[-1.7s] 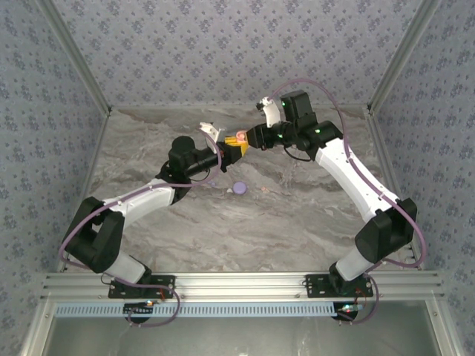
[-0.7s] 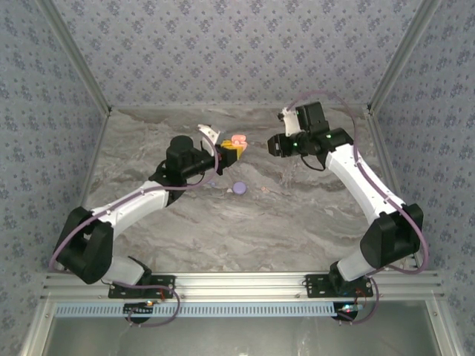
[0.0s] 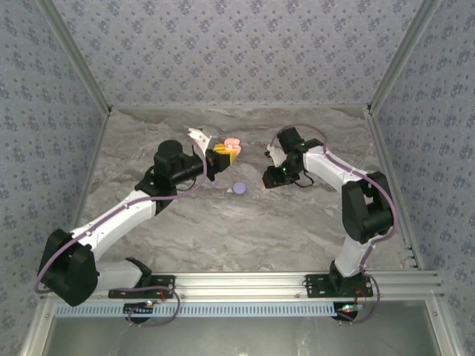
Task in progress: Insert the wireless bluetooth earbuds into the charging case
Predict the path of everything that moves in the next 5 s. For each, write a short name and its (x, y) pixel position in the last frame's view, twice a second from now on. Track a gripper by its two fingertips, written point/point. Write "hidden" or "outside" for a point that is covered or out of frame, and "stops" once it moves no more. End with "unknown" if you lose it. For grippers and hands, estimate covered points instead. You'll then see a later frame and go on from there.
robot's right gripper: (266, 185)/(274, 184) (261, 191)/(270, 188) (260, 190)/(269, 185) (258, 188)/(267, 184) (260, 189)/(267, 185) (263, 188)/(268, 185) (274, 183)/(280, 181) (274, 183)/(281, 181) (274, 183)/(280, 182) (274, 183)/(279, 182) (270, 176)/(275, 176)

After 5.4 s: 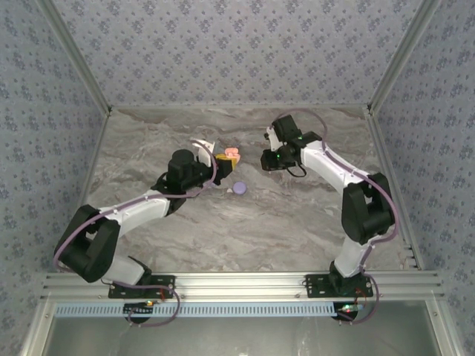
pink charging case: (232, 155) (235, 153) (240, 154) (246, 149) (245, 147) (245, 146) (246, 145) (246, 144) (247, 143) (247, 140) (247, 138)
robot's left gripper: (231, 158)/(234, 160) (234, 156)/(236, 157) (239, 158)/(242, 159) (244, 152)/(246, 154) (244, 150)/(247, 151) (246, 149)/(248, 150) (246, 149)/(248, 150) (245, 147)/(247, 148) (247, 146)/(249, 147) (248, 143)/(250, 144) (247, 142)/(249, 142)
robot's right gripper: (265, 165)/(270, 165) (260, 148)/(265, 147) (251, 139)/(255, 138) (246, 136)/(251, 134) (244, 137)/(248, 136) (243, 137)/(248, 136) (243, 137)/(247, 136) (243, 132)/(247, 130) stops

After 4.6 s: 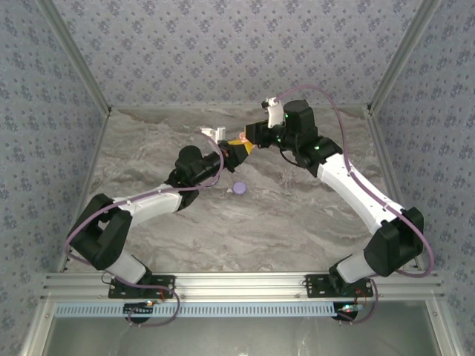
robot's right gripper: (245, 128)/(250, 127) (245, 129)/(249, 128) (245, 130)/(250, 128) (246, 131)/(251, 130) (245, 134)/(253, 132) (247, 138)/(257, 135) (250, 142)/(260, 139) (252, 141)/(262, 138) (256, 140)/(266, 138) stops

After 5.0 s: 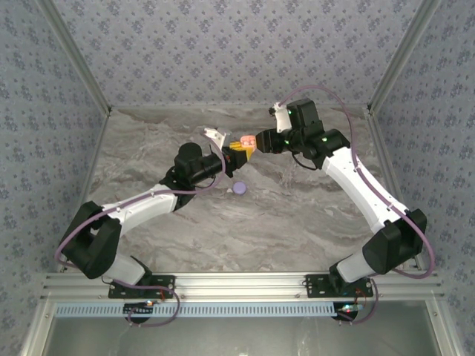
pink charging case: (249, 143) (251, 146) (252, 148) (253, 149) (253, 148) (252, 152) (250, 153) (244, 146) (232, 142) (221, 146) (219, 145)
robot's left gripper: (247, 147)/(250, 149) (249, 149)/(252, 152) (250, 151)/(252, 154) (251, 152)/(253, 155) (251, 152)/(253, 154) (251, 153)/(252, 156) (247, 153)/(249, 155) (242, 148)/(244, 150) (230, 144)/(233, 144) (219, 149)/(221, 148) (218, 148)/(221, 146)
robot's right gripper: (258, 141)/(269, 139) (269, 140)/(276, 139) (266, 142)/(268, 142) (257, 147)/(259, 146) (255, 145)/(257, 144) (256, 142)/(258, 141) (265, 142)/(271, 140) (261, 147)/(269, 143) (268, 149)/(278, 147) (275, 160)/(285, 158) (276, 162)/(287, 161)

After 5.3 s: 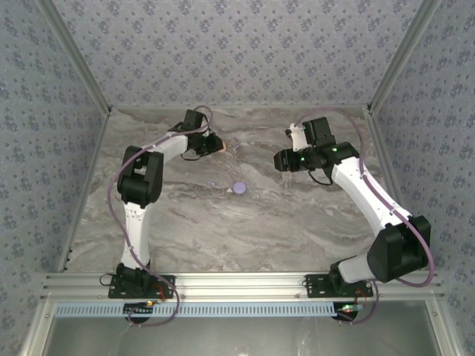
robot's left gripper: (219, 149)/(221, 148) (217, 147)/(220, 145) (210, 148)/(220, 144) (211, 144)/(222, 142) (222, 165)/(226, 165) (227, 176)/(228, 175) (231, 181)/(231, 181) (229, 189)/(229, 189) (225, 189)/(228, 189) (225, 187)/(230, 185) (228, 185)/(234, 182)
robot's right gripper: (276, 163)/(287, 161) (277, 165)/(287, 164) (277, 166)/(287, 165) (269, 174)/(279, 173) (256, 187)/(262, 188) (249, 189)/(253, 189) (248, 188)/(252, 189) (247, 186)/(250, 187) (249, 185)/(253, 186) (244, 183)/(250, 184) (243, 182)/(248, 183)

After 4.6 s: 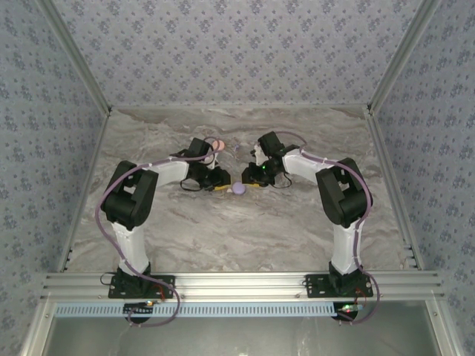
purple charging case: (238, 188) (238, 189) (238, 189) (238, 189) (238, 186) (238, 184) (238, 178) (241, 159) (244, 144) stops
robot's left gripper: (225, 186)/(230, 184) (228, 185)/(234, 182) (230, 188)/(236, 185) (233, 190)/(239, 187) (236, 189)/(241, 186) (237, 188)/(240, 186) (236, 176)/(238, 175) (238, 147)/(240, 147) (244, 146)/(245, 146) (246, 145)/(247, 146) (247, 144)/(248, 145)
robot's right gripper: (244, 182)/(249, 184) (243, 183)/(248, 184) (244, 185)/(248, 186) (243, 185)/(247, 186) (244, 185)/(247, 186) (244, 185)/(248, 186) (255, 168)/(261, 171) (257, 145)/(263, 145) (253, 142)/(257, 140) (250, 145)/(254, 142) (250, 146)/(252, 144)

